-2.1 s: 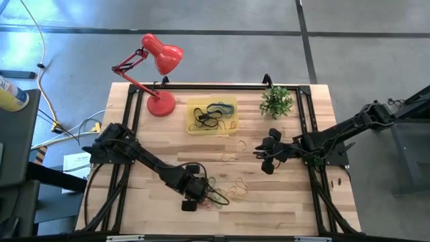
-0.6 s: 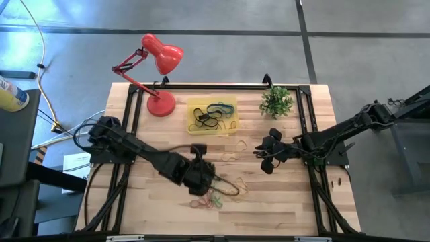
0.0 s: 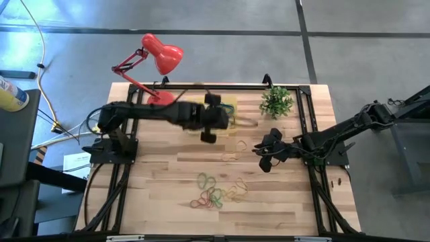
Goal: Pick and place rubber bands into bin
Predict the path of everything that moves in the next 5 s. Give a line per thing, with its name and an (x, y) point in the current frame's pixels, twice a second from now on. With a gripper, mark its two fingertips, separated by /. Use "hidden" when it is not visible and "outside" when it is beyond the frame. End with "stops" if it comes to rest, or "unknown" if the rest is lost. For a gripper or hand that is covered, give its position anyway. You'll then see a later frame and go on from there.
robot's left gripper: (220, 116)/(220, 116) (221, 112)/(221, 112) (225, 119)/(225, 119) (228, 119)/(227, 123) (222, 129)/(220, 136) (214, 149)/(211, 156) (198, 156)/(195, 163) (199, 190)/(197, 197) (202, 201)/(199, 208) (205, 202)/(202, 208) (203, 206)/(202, 209)
robot's right gripper: (252, 150)/(253, 147) (252, 147)/(253, 144) (250, 141)/(251, 139) (249, 140)/(251, 138) (252, 141)/(253, 138) (247, 143)/(248, 141) (245, 147)/(246, 143) stops

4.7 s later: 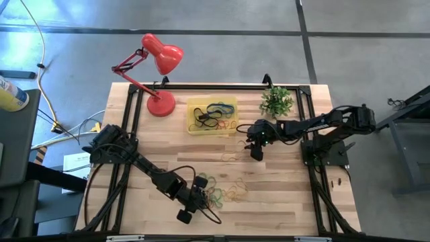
red rubber band: (204, 200) (204, 200) (204, 198) (201, 183) (192, 167) (188, 170) (194, 174) (195, 174) (195, 174) hidden hidden
red rubber band: (201, 201) (201, 201) (201, 199) (199, 184) (190, 168) (185, 172) (189, 178) stops
robot's left gripper: (205, 203)/(202, 208) (204, 205)/(202, 208) (202, 202)/(202, 202) (198, 181)/(198, 181) (193, 157)/(193, 157) (184, 168)/(184, 168) (185, 172)/(184, 177) (187, 176)/(186, 182) (194, 171)/(194, 173) (201, 167)/(200, 171) (200, 169)/(199, 173)

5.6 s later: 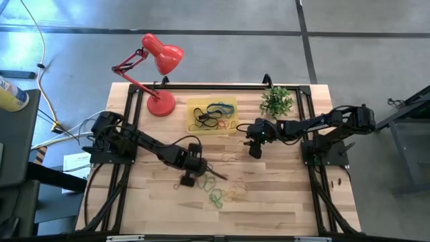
red rubber band: hidden hidden (221, 147) (224, 124) stops
robot's left gripper: (199, 165)/(199, 166) (212, 156)/(212, 156) (220, 130)/(220, 130) (218, 106)/(218, 106) (223, 110)/(223, 110) (227, 118)/(227, 118) (227, 119)/(224, 125) (218, 139)/(215, 144) (203, 160)/(201, 167) (198, 174)/(196, 180) (196, 173)/(194, 178)
robot's right gripper: (244, 143)/(245, 138) (245, 144)/(246, 139) (245, 144)/(246, 139) (242, 145)/(244, 141) (240, 147)/(242, 143) (240, 151)/(243, 147) (240, 152)/(243, 147) (241, 153)/(243, 149) (241, 156)/(242, 151) stops

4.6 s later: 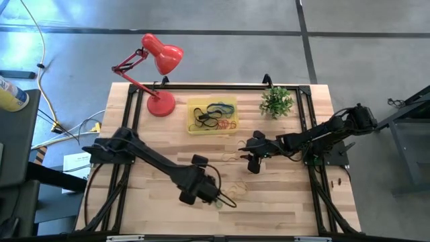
red rubber band: hidden (191, 179) (191, 179) (191, 179) (191, 179) (191, 179) hidden hidden hidden (228, 123) (228, 124)
robot's left gripper: (198, 174)/(196, 180) (194, 173)/(193, 178) (196, 174)/(195, 179) (198, 172)/(197, 176) (197, 172)/(197, 172) (197, 165)/(197, 165) (206, 143)/(206, 143) (220, 115)/(220, 115) (225, 110)/(225, 110) (226, 118)/(226, 118) (219, 119)/(217, 127)
robot's right gripper: (240, 156)/(241, 151) (241, 158)/(242, 152) (241, 158)/(242, 152) (241, 157)/(242, 152) (241, 158)/(242, 152) (241, 157)/(242, 152) (241, 157)/(242, 152) (241, 155)/(242, 150) (240, 149)/(243, 144) (240, 147)/(243, 143) (244, 146)/(247, 142)

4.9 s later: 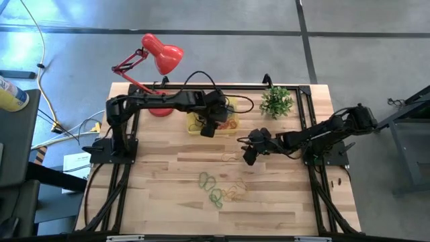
yellow rubber band: (234, 152) (234, 152) (234, 152) (234, 152) (234, 152) (234, 152) (234, 149) (235, 132) (227, 120) (224, 122) (225, 123)
robot's left gripper: (222, 119)/(220, 125) (206, 131)/(202, 139) (184, 141)/(183, 150) (183, 138)/(183, 147) stops
robot's right gripper: (242, 147)/(245, 143) (246, 144)/(249, 140) (247, 146)/(248, 141) (243, 144)/(244, 138) (243, 144)/(244, 139) (248, 144)/(248, 143) (244, 138)/(244, 138) (235, 121)/(235, 121) (222, 103)/(222, 103) (223, 108)/(223, 108) (225, 114)/(225, 114)

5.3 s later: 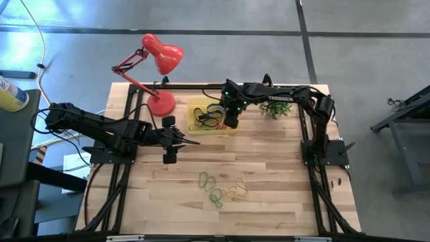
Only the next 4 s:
robot's right gripper: (226, 117)/(227, 115) (228, 129)/(228, 122) (234, 157)/(233, 151) (236, 174)/(238, 168) (250, 190)/(251, 184) (244, 184)/(245, 179) (246, 191)/(248, 182) (243, 193)/(246, 184) (247, 190)/(249, 184)

